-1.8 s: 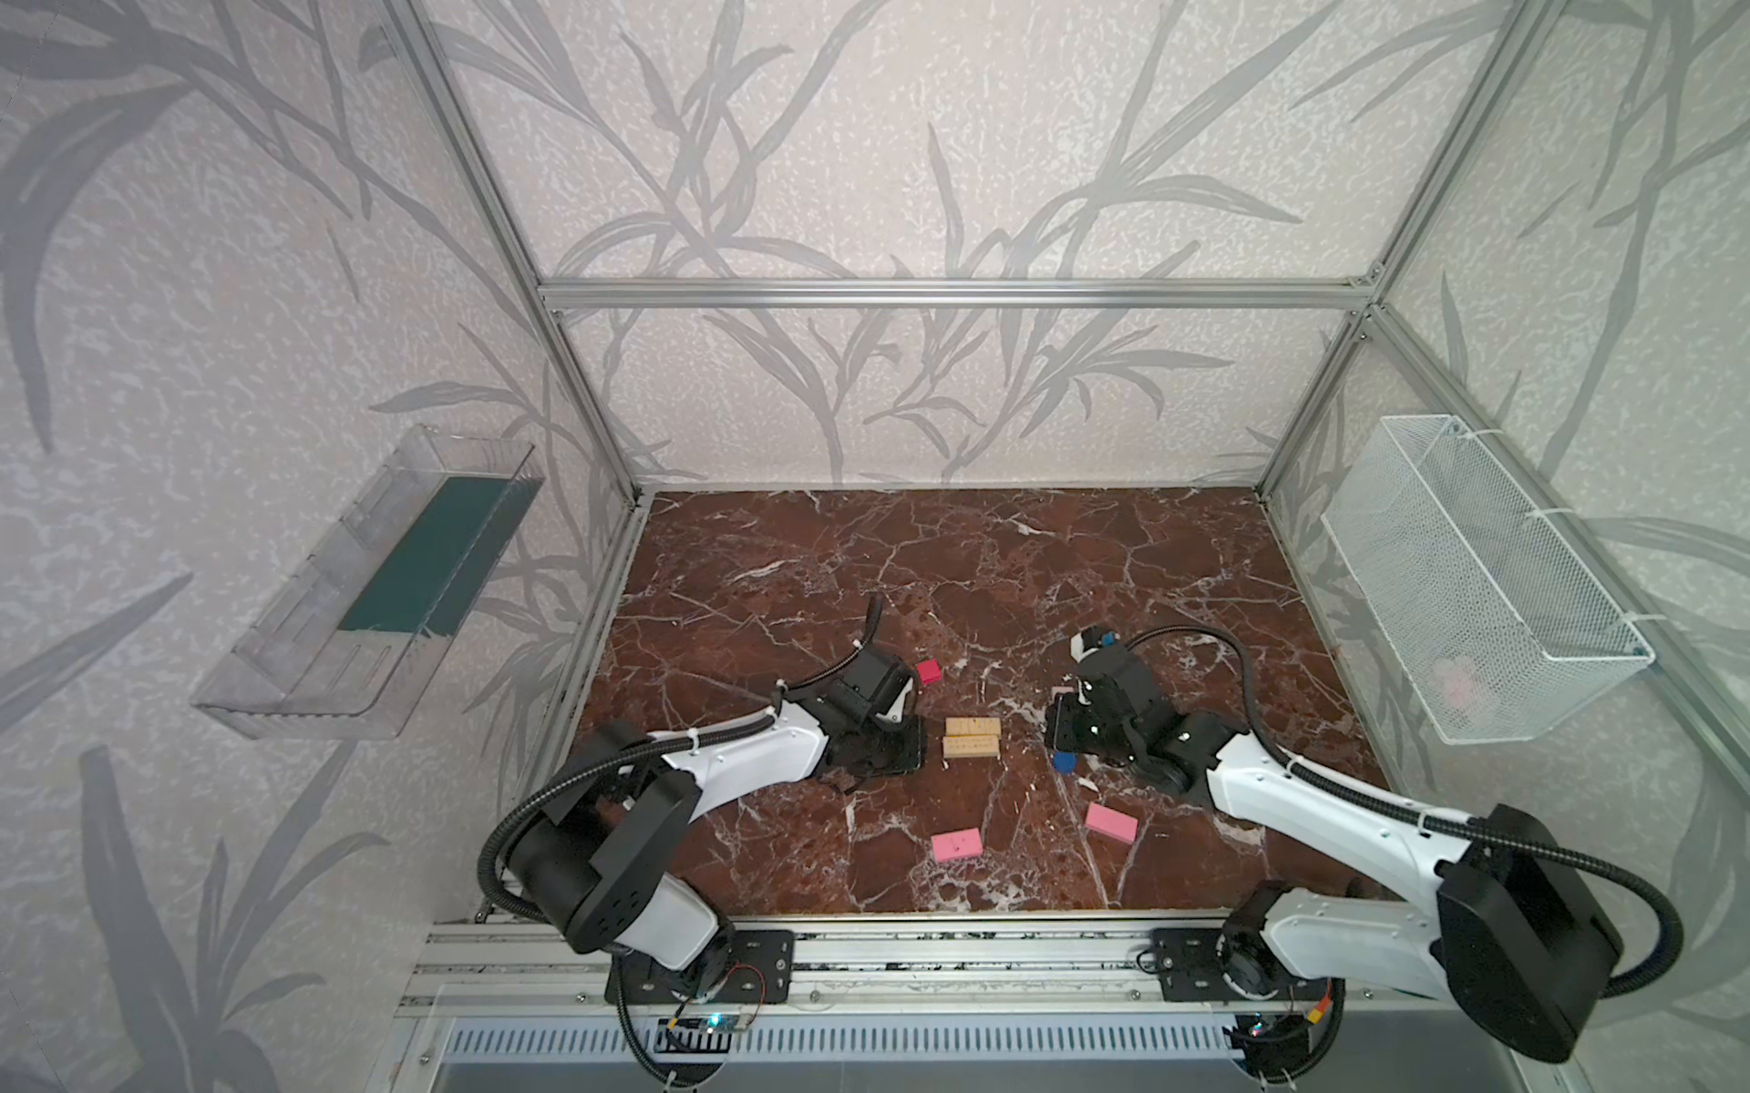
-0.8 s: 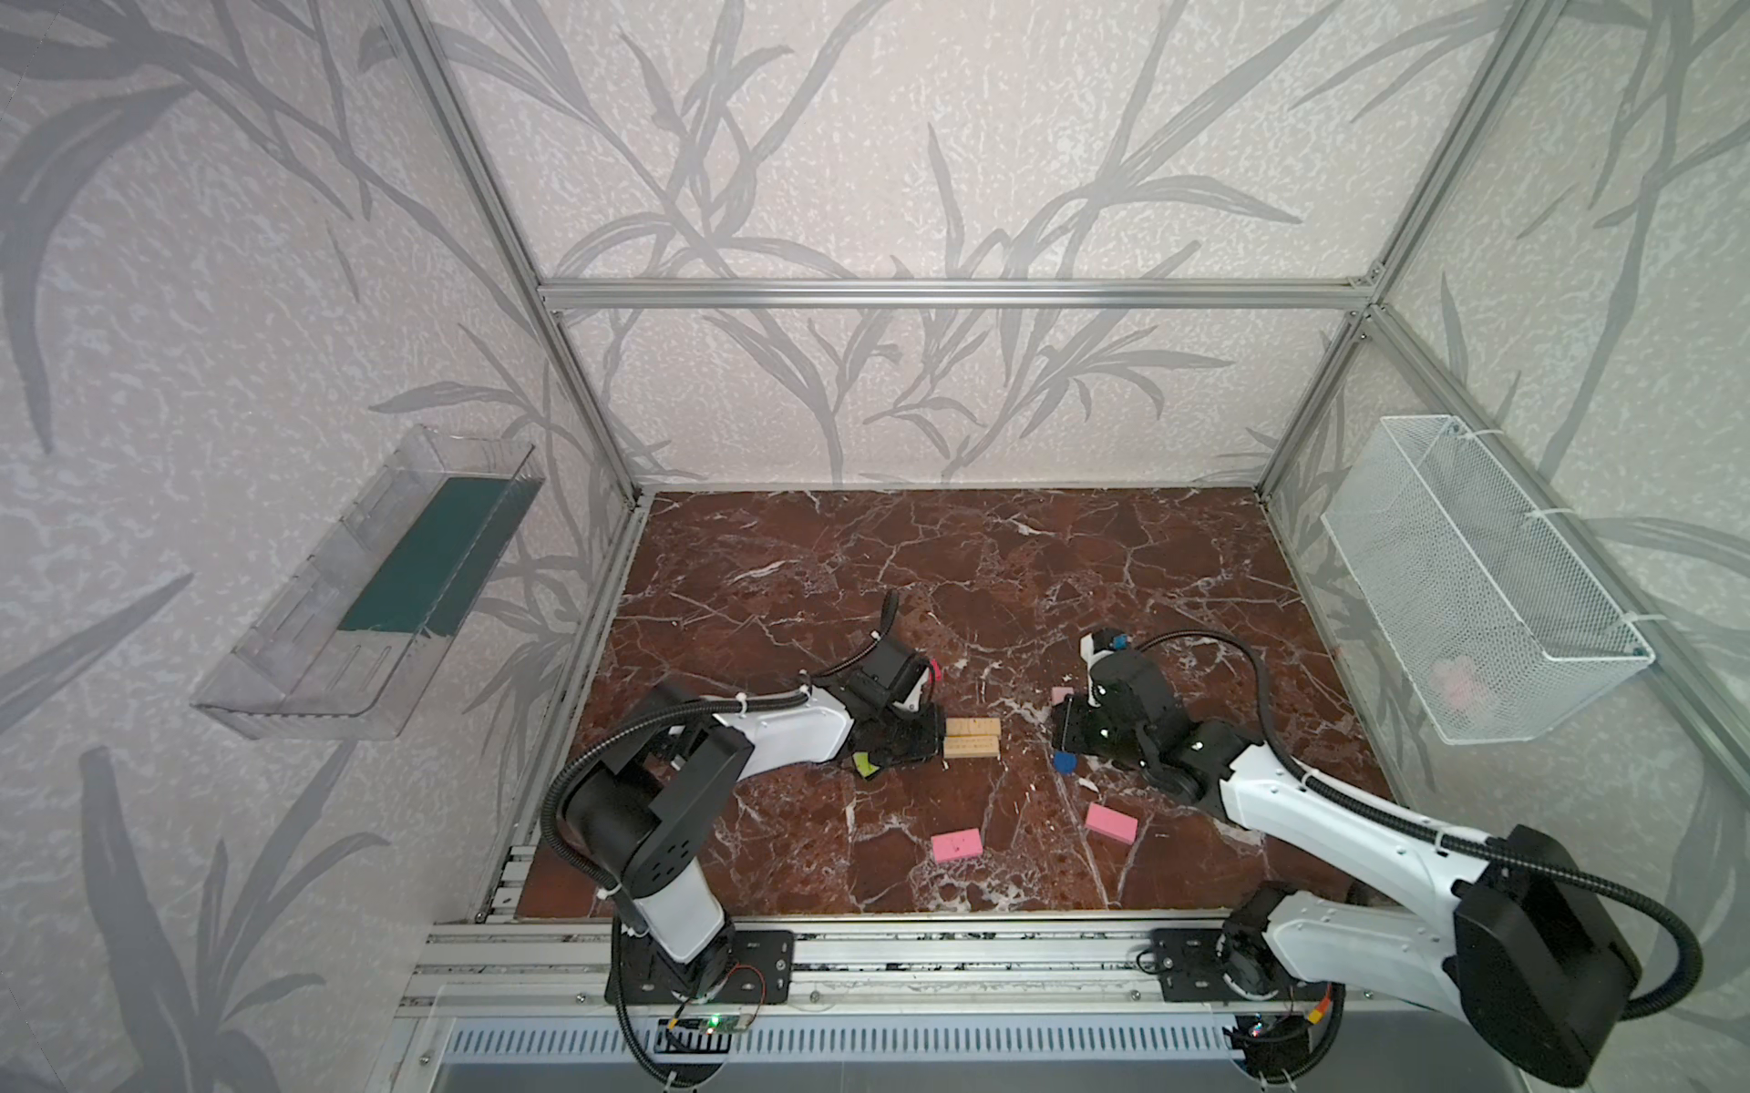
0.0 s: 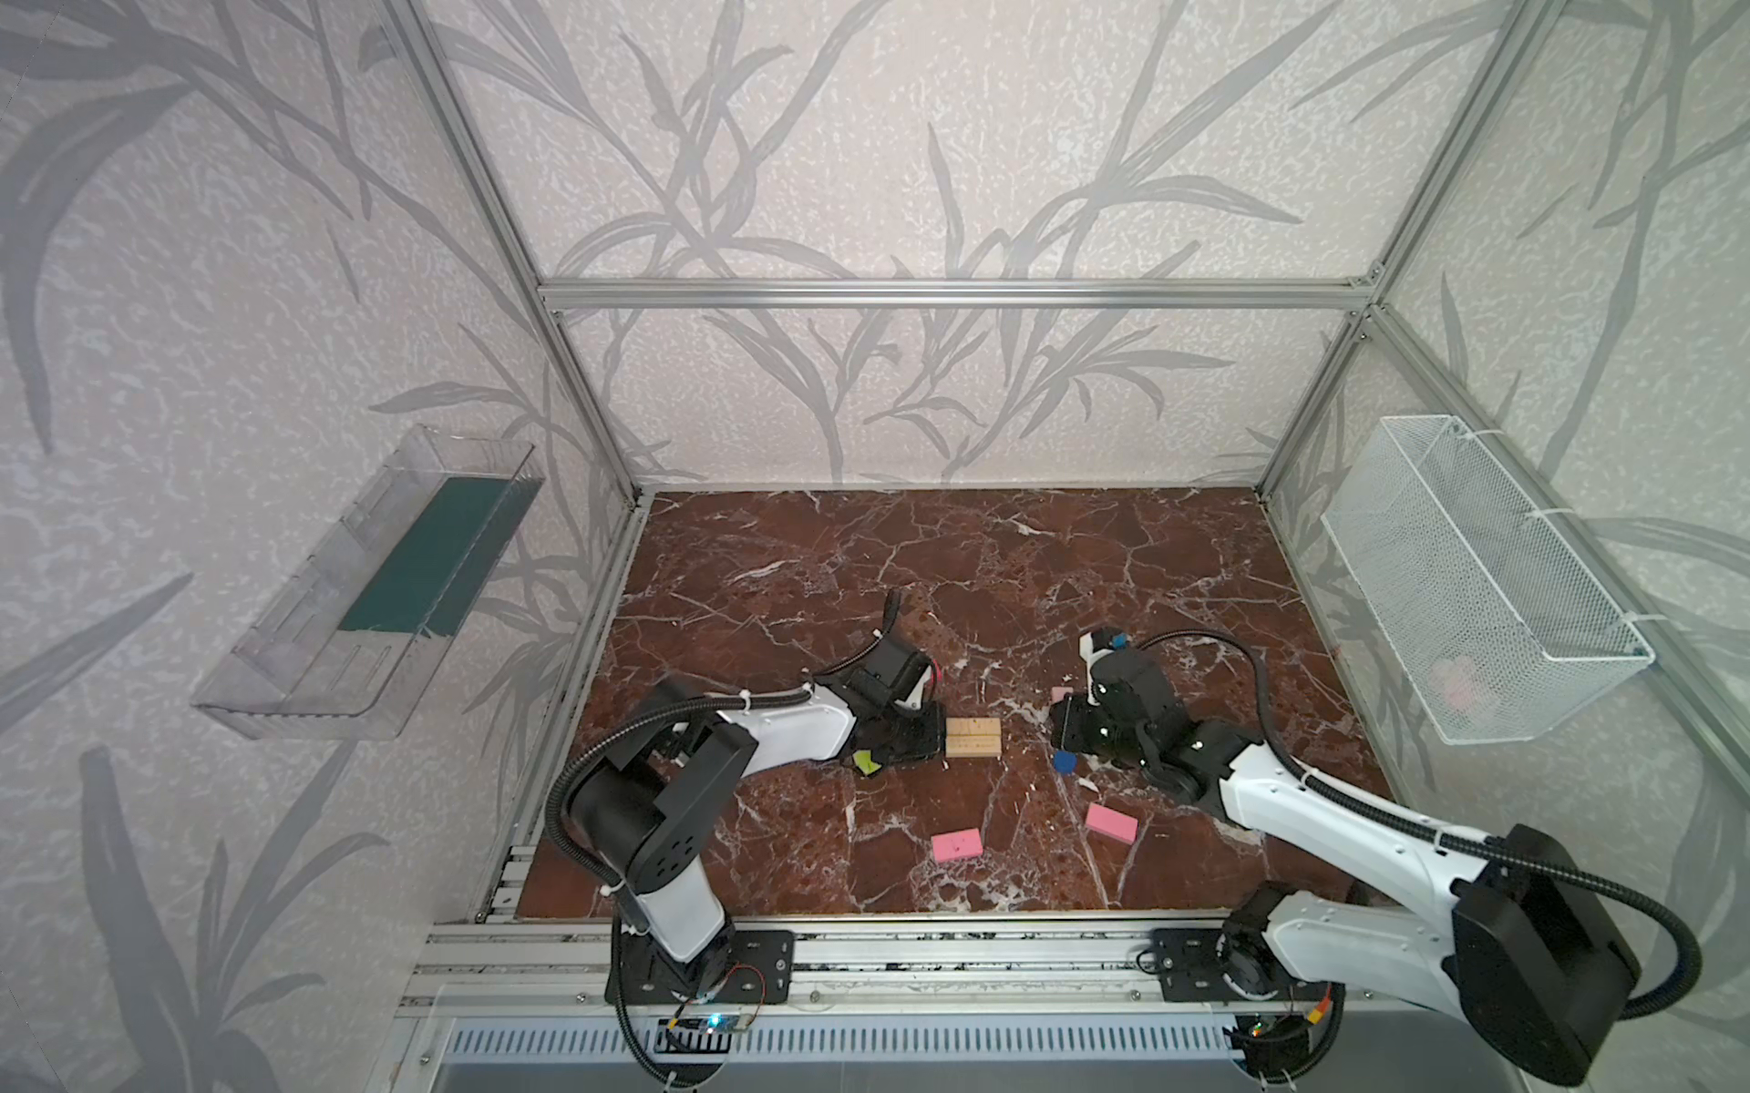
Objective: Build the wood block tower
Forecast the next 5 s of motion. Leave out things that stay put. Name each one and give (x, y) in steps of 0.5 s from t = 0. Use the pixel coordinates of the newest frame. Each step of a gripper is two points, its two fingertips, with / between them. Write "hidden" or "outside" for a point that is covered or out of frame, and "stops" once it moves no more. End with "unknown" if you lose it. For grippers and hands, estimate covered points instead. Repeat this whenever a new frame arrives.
robot's left gripper: (946, 748)/(947, 748) (947, 747)/(947, 747) (941, 748)/(941, 748) (927, 728)/(927, 728) (891, 728)/(904, 732) (907, 789)/(931, 811) (938, 837)/(962, 875) (952, 827)/(977, 875) (944, 821)/(968, 868) (949, 824)/(972, 863) (953, 846)/(962, 861)
robot's right gripper: (1053, 710)/(1053, 710) (1053, 710)/(1053, 710) (1053, 710)/(1053, 710) (1055, 715)/(1056, 715) (1061, 720)/(1066, 720) (1070, 714)/(1084, 714) (1090, 711)/(1108, 711) (1116, 709)/(1136, 710) stops

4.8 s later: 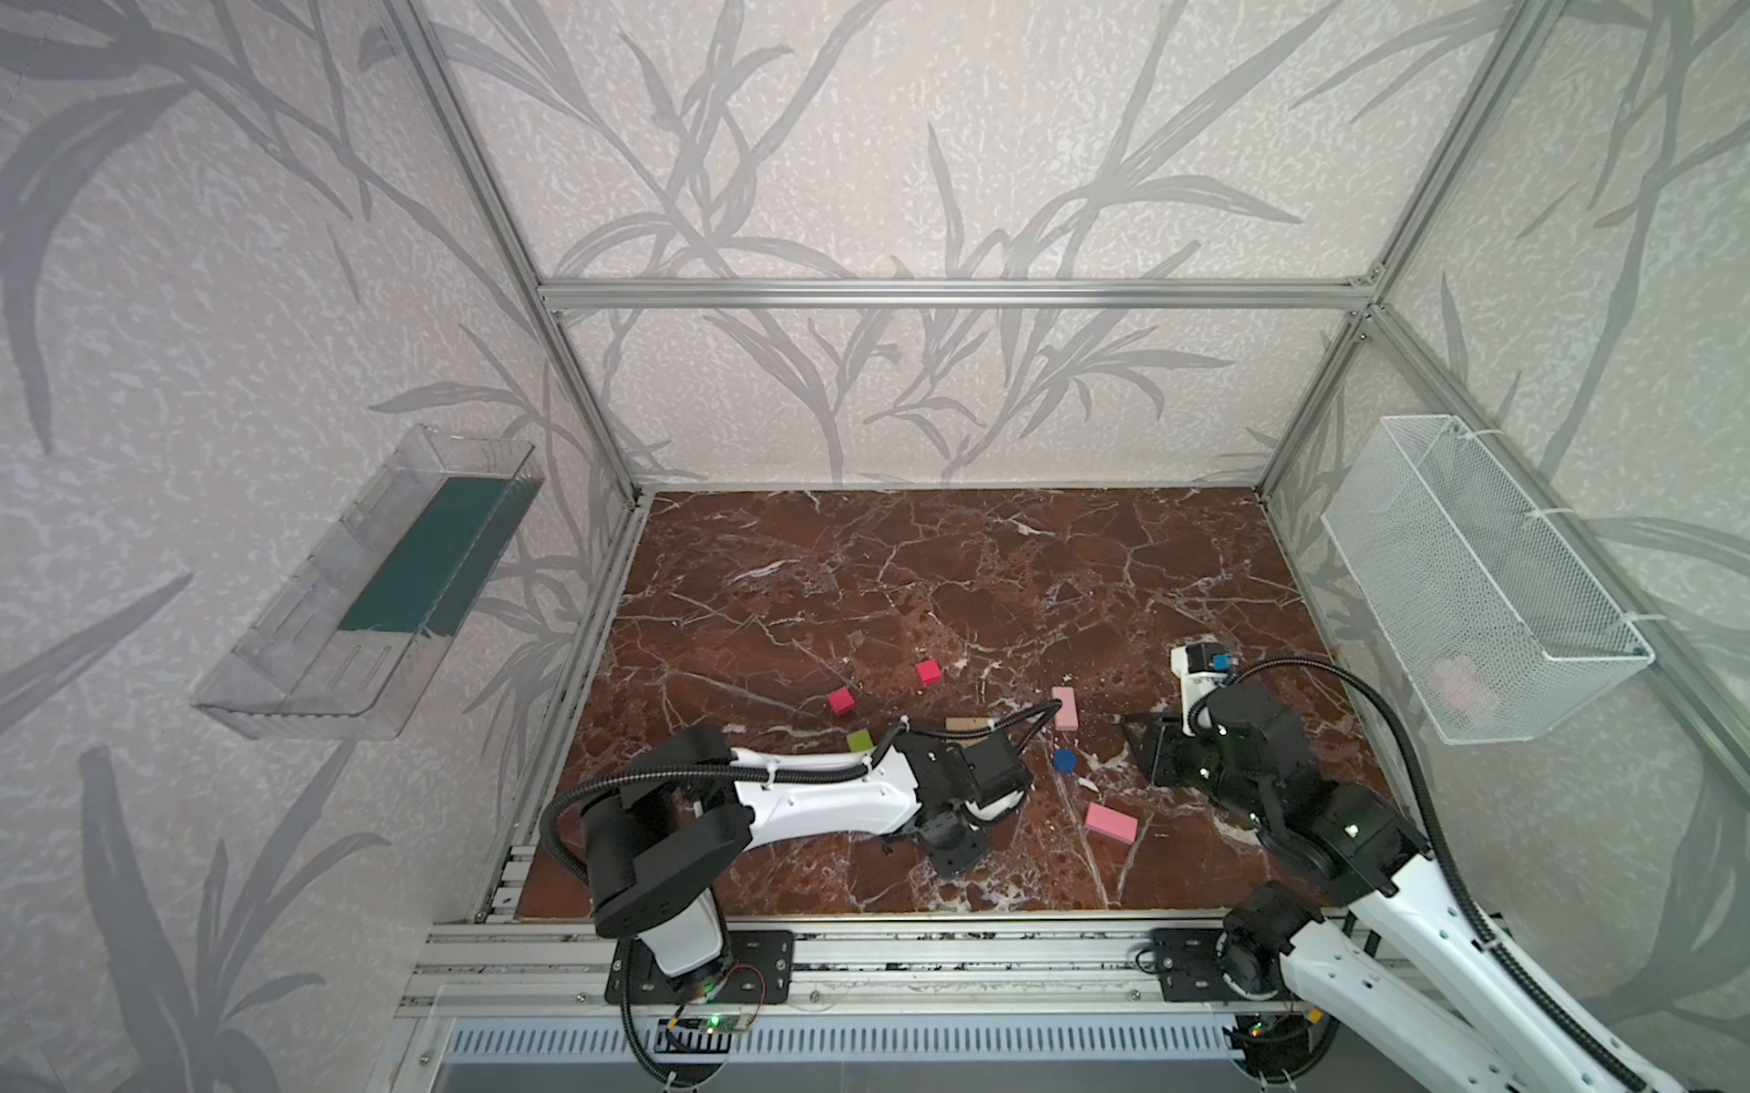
robot's left gripper: (953, 838)/(967, 862) (954, 847)/(963, 858) (962, 793)/(975, 800) (953, 712)/(967, 714) (966, 732)/(979, 733) stops

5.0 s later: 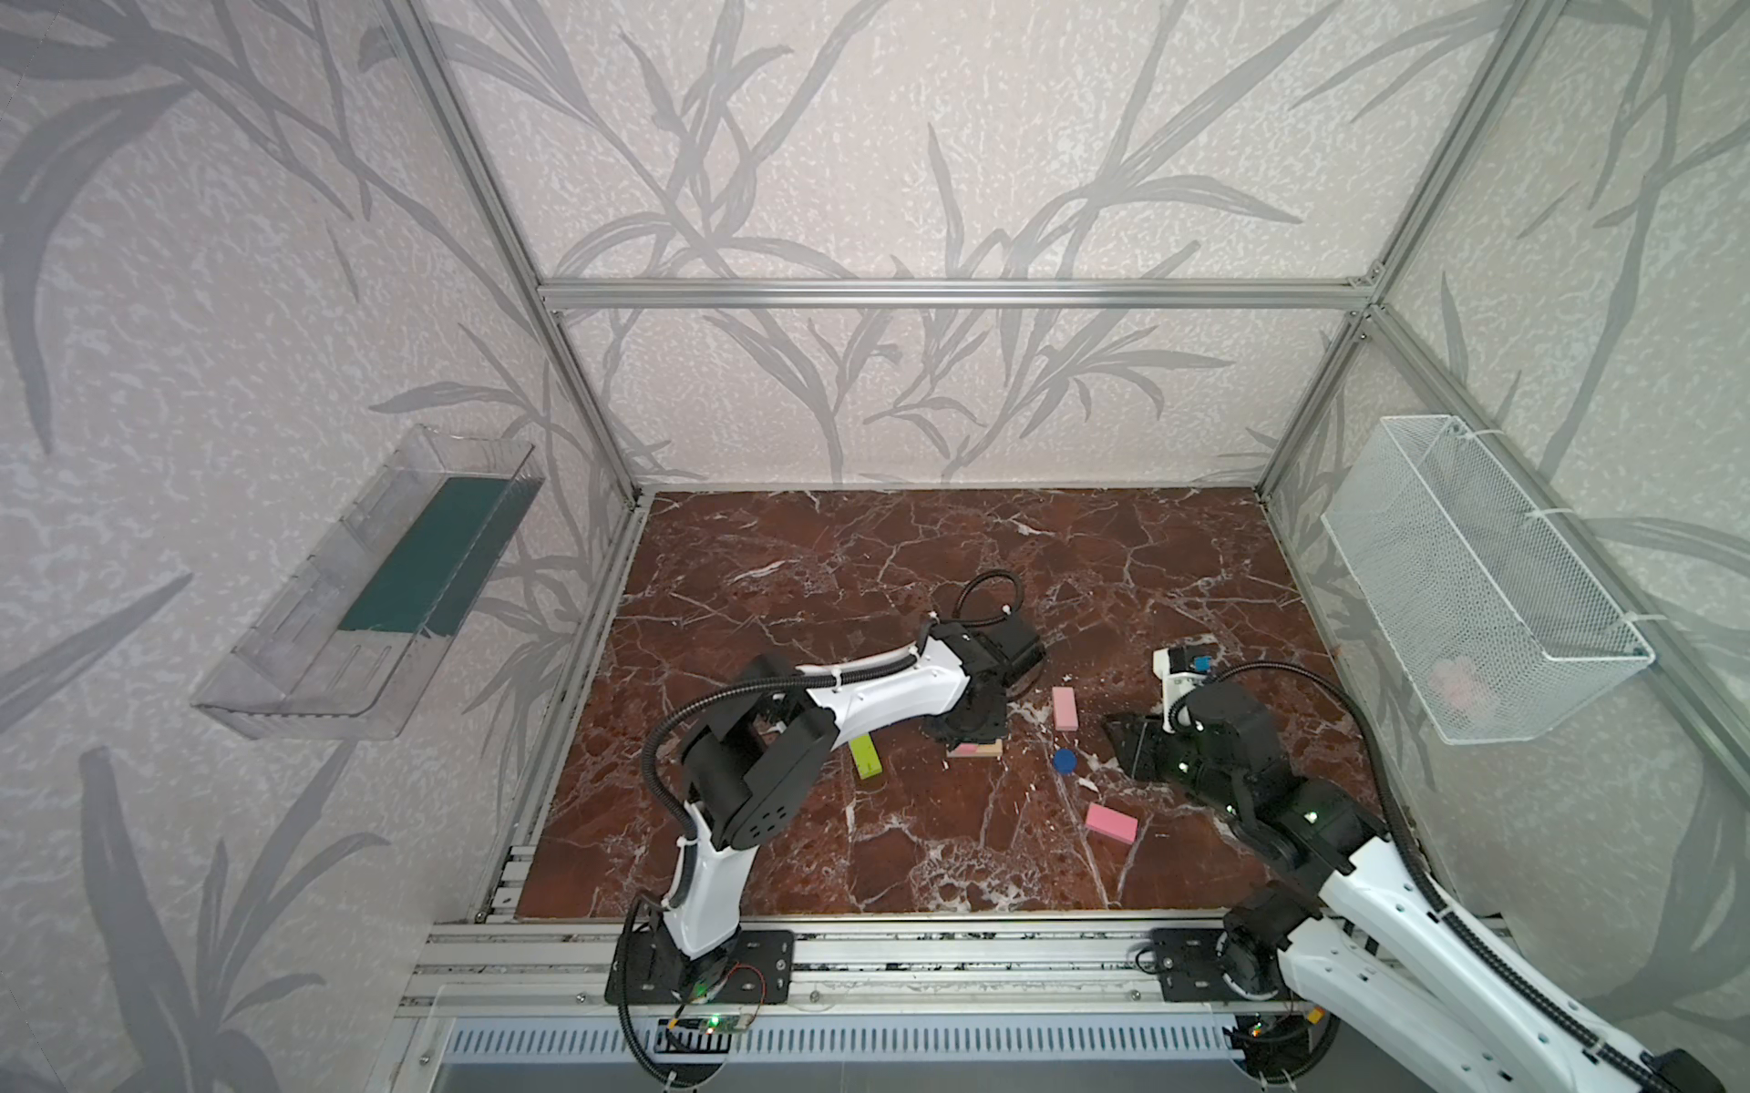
robot's left gripper: (955, 731)/(977, 731) (954, 732)/(977, 731) (952, 719)/(983, 719) (956, 684)/(989, 685) (943, 679)/(976, 682) (945, 675)/(978, 678) (945, 679)/(977, 682) (942, 684)/(974, 687) (941, 685)/(973, 688) (937, 686)/(970, 689) (911, 690)/(938, 692)
robot's right gripper: (1104, 719)/(1121, 721) (1104, 721)/(1121, 723) (1089, 737)/(1111, 737) (1076, 774)/(1127, 770) (1076, 811)/(1129, 809) (1074, 814)/(1122, 814) (1082, 825)/(1113, 827) (1083, 840)/(1109, 837) (1081, 841)/(1104, 836) (1078, 831)/(1097, 828) (1025, 763)/(1043, 759)

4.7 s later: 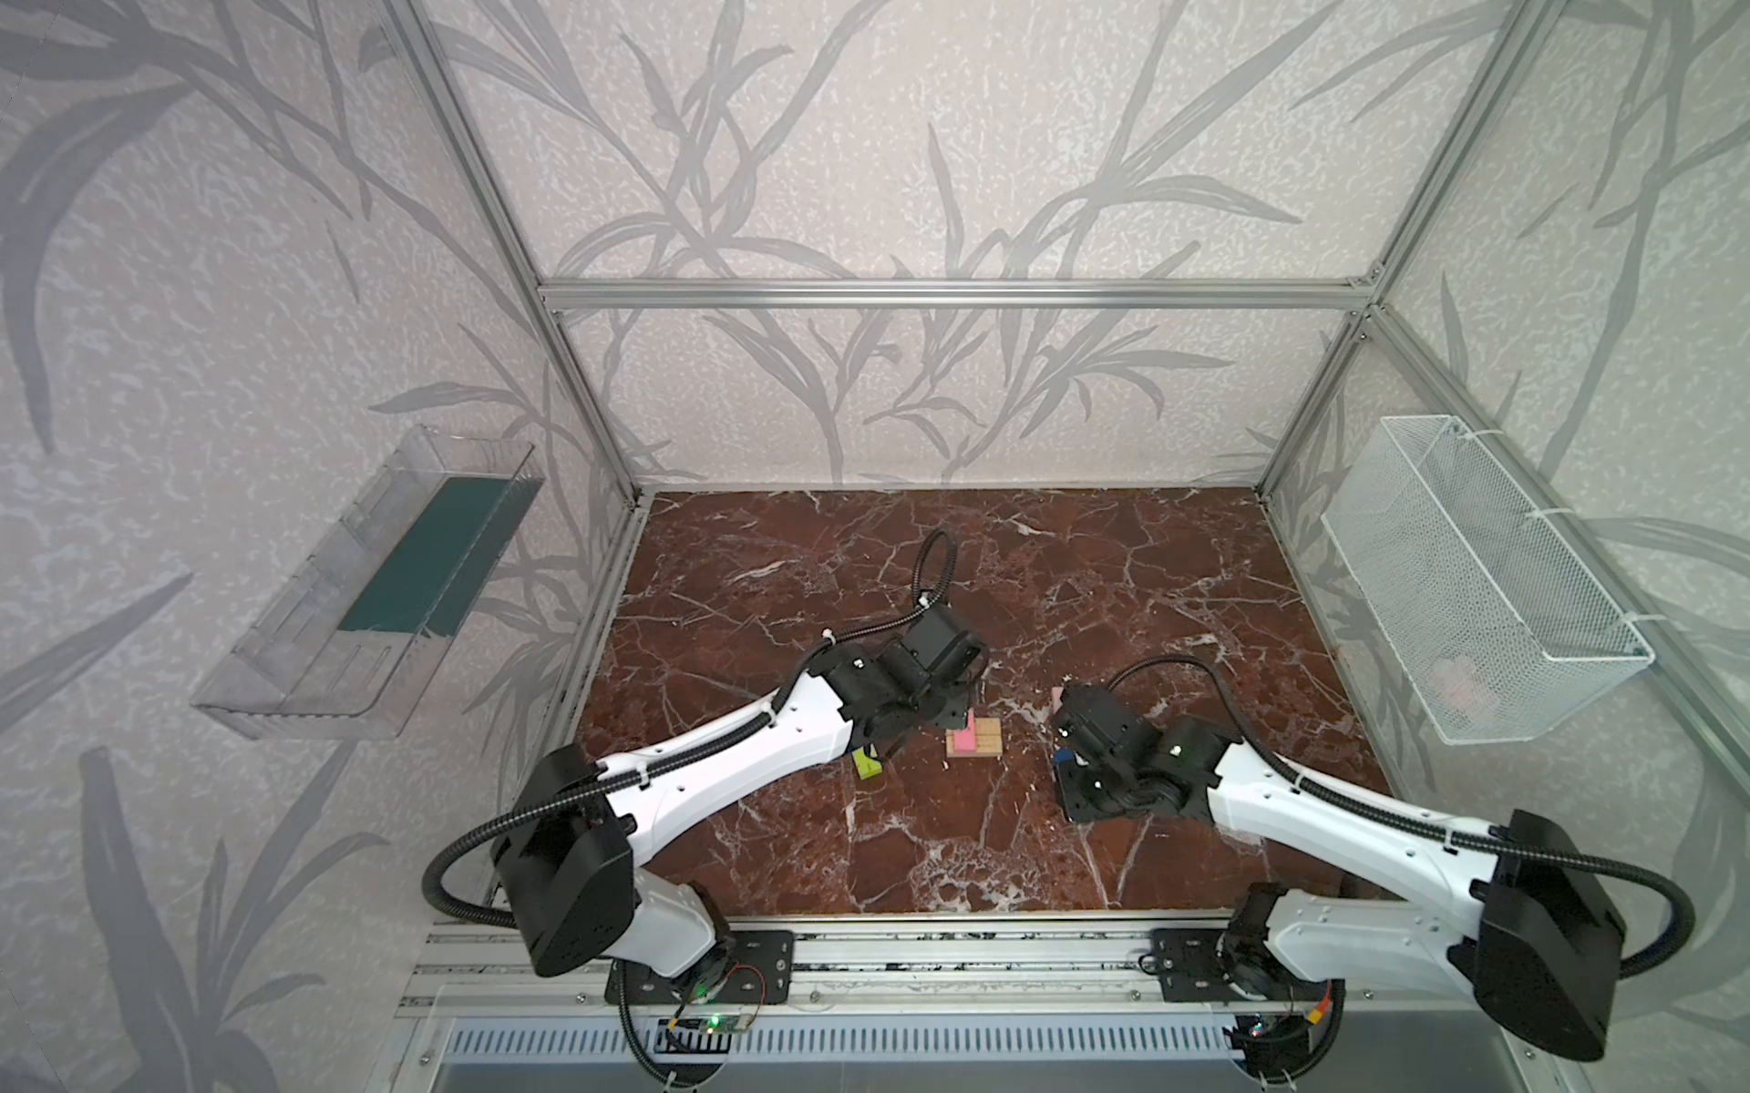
robot's left gripper: (928, 689)/(960, 691) (899, 691)/(925, 691) (889, 696)/(914, 696) (889, 693)/(914, 693) (887, 695)/(913, 694) (888, 695)/(913, 694) (887, 694)/(912, 694) (887, 694)/(912, 694) (891, 695)/(915, 695) (925, 709)/(944, 708) (948, 739)/(961, 738)
robot's right gripper: (1058, 796)/(1077, 793) (1004, 748)/(1023, 744) (979, 731)/(997, 728) (976, 726)/(994, 724) (977, 724)/(994, 724) (977, 724)/(995, 724) (978, 724)/(997, 723) (976, 723)/(999, 723) (978, 719)/(1001, 719) stops

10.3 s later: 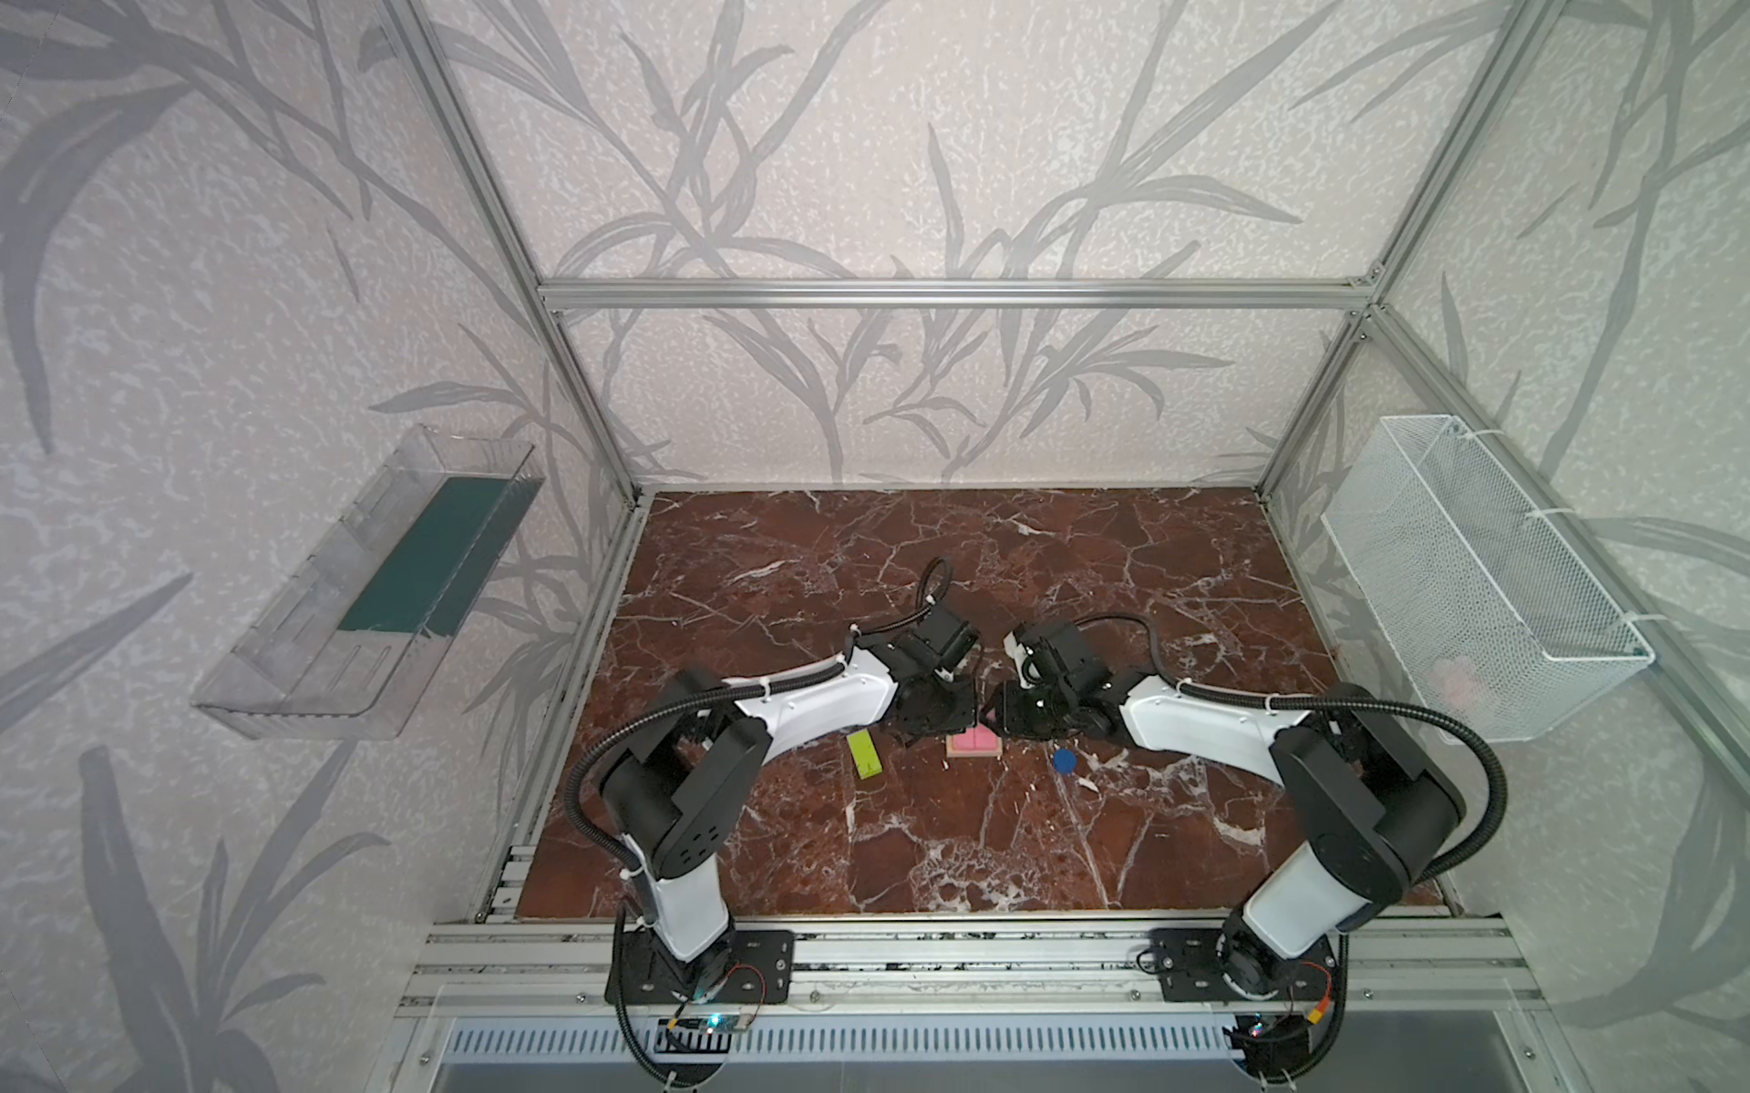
robot's left gripper: (959, 722)/(968, 721) (959, 722)/(968, 721) (959, 720)/(969, 719) (948, 700)/(961, 699) (847, 759)/(861, 758) (824, 797)/(835, 796) (855, 770)/(863, 769) (877, 758)/(885, 757) (871, 722)/(879, 721) (779, 666)/(799, 661) (732, 684)/(766, 677)
robot's right gripper: (981, 717)/(997, 719) (983, 717)/(995, 719) (982, 717)/(997, 719) (991, 689)/(1016, 693) (1012, 687)/(1030, 690) (1023, 691)/(1036, 693) (1041, 691)/(1053, 692) (1040, 692)/(1052, 694) (1010, 700)/(1023, 700) (884, 718)/(921, 707) (832, 745)/(890, 728)

